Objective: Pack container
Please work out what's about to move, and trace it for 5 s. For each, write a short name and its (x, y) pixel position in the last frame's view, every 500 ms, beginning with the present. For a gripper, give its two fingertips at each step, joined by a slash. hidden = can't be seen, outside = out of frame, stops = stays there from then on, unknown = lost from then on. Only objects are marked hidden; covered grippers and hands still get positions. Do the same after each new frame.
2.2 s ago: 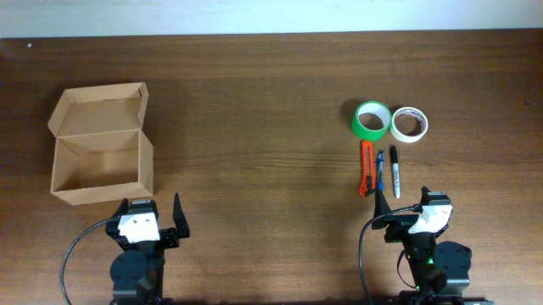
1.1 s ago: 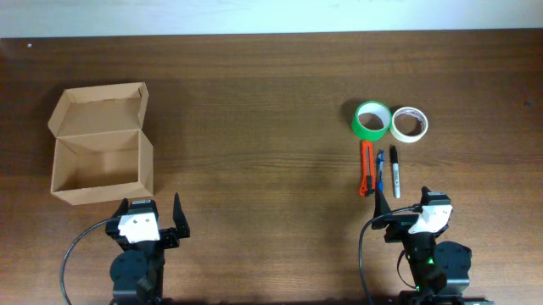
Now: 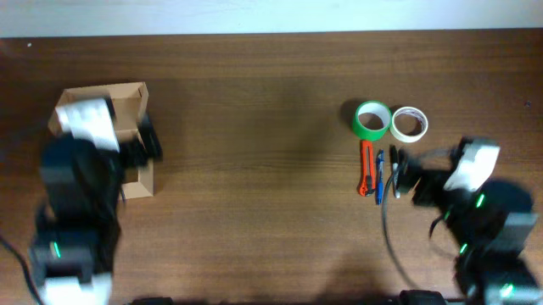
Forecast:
open cardboard box: (101, 143) (101, 143) (101, 143) (101, 144) (100, 146) (126, 125) (217, 71) (265, 85) (287, 121) stops
robot's left gripper: (88, 123)/(144, 113) (84, 96)/(137, 86) (114, 142)/(154, 137) (126, 151)/(150, 148) (137, 164)/(145, 162) (159, 162)/(159, 162) (255, 81)/(255, 81) (341, 136)/(341, 136) (328, 152)/(328, 152) (329, 133)/(329, 133) (323, 130)/(323, 130)
robot's right gripper: (403, 148)/(451, 152) (456, 128)/(504, 145) (444, 139)/(483, 159) stops

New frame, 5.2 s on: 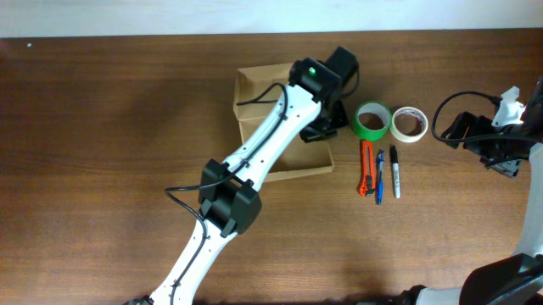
robot's left gripper: (329, 137)/(329, 137) (327, 144)/(330, 143) (315, 139)/(342, 136) (294, 86)/(326, 90) (137, 27)/(180, 21) (4, 82)/(46, 66) outside/(53, 136) (7, 168)/(62, 146) stops
robot's right gripper: (442, 138)/(480, 158) (442, 137)/(480, 158) (442, 137)/(480, 158) (443, 134)/(481, 154) (438, 145)/(465, 160) (426, 150)/(473, 153) (460, 133)/(491, 139) (389, 106)/(411, 111) (384, 111)/(402, 116) (379, 120)/(396, 124) (378, 124)/(389, 127)

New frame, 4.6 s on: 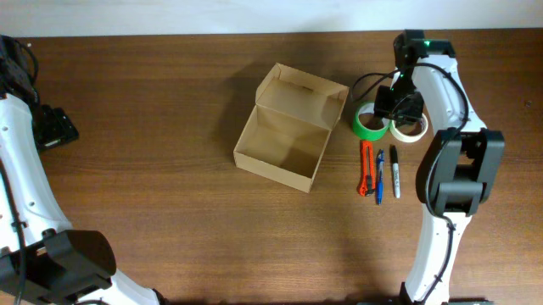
green tape roll: (372, 120) (369, 120) (370, 110) (377, 67) (332, 97) (287, 126) (281, 131) (275, 135) stops
robot's right gripper: (378, 122)/(394, 126) (381, 125)/(386, 127) (381, 125)/(382, 125) (406, 57)/(407, 57) (321, 96)/(321, 96) (303, 119)/(303, 119) (288, 115)/(288, 115) (285, 127)/(285, 127) (284, 136)/(285, 136) (278, 139)/(296, 130) (331, 80)/(371, 63)

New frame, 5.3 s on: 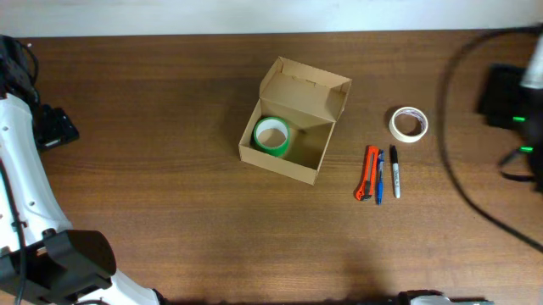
white tape roll: (409, 125) (409, 125) (409, 125) (409, 125) (408, 126) (405, 122) (394, 70) (290, 106) (283, 126) (277, 125) (271, 129)
robot's right gripper: (498, 71)/outside (439, 114)/(472, 129) (417, 123)/(444, 138) (416, 127)/(434, 138) (413, 135)/(426, 143) (417, 141)/(417, 142) (409, 56)/(409, 56) (310, 97)/(310, 97) (300, 118)/(300, 118) (292, 117)/(292, 117) (286, 120)/(287, 120)

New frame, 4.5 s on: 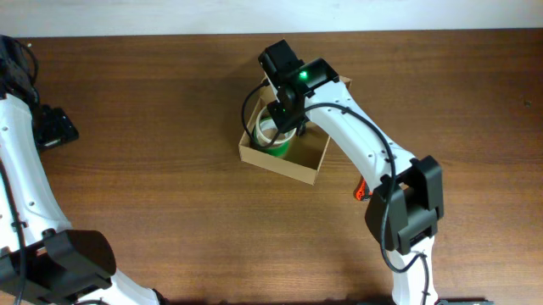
orange utility knife: (367, 174) (367, 174) (367, 174) (367, 174) (367, 174) (367, 174) (367, 174) (367, 174) (369, 165) (375, 124) (375, 91)
robot's right gripper: (292, 117)/(292, 117) (286, 120)/(287, 120) (284, 122)/(287, 121) (282, 127)/(296, 120) (307, 53)/(332, 43) (440, 113)/(475, 117) (369, 165)/(394, 171) (358, 164)/(382, 171) (360, 172)/(377, 176) (364, 167)/(366, 168) (381, 68)/(383, 68)

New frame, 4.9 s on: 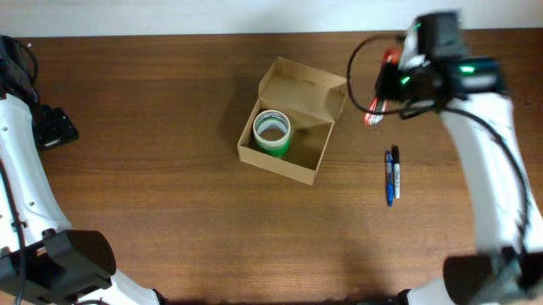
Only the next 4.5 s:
orange utility knife: (383, 87) (346, 108) (310, 130) (273, 151) (271, 157) (272, 162) stops
robot's right gripper: (382, 82)/(384, 83) (317, 100)/(319, 99) (294, 135)/(295, 133) (275, 149)/(276, 147) (271, 157)/(271, 155) (270, 166)/(277, 152) (333, 105)/(355, 83) (413, 143)/(444, 139) (378, 168)/(398, 168) (375, 167)/(394, 167)

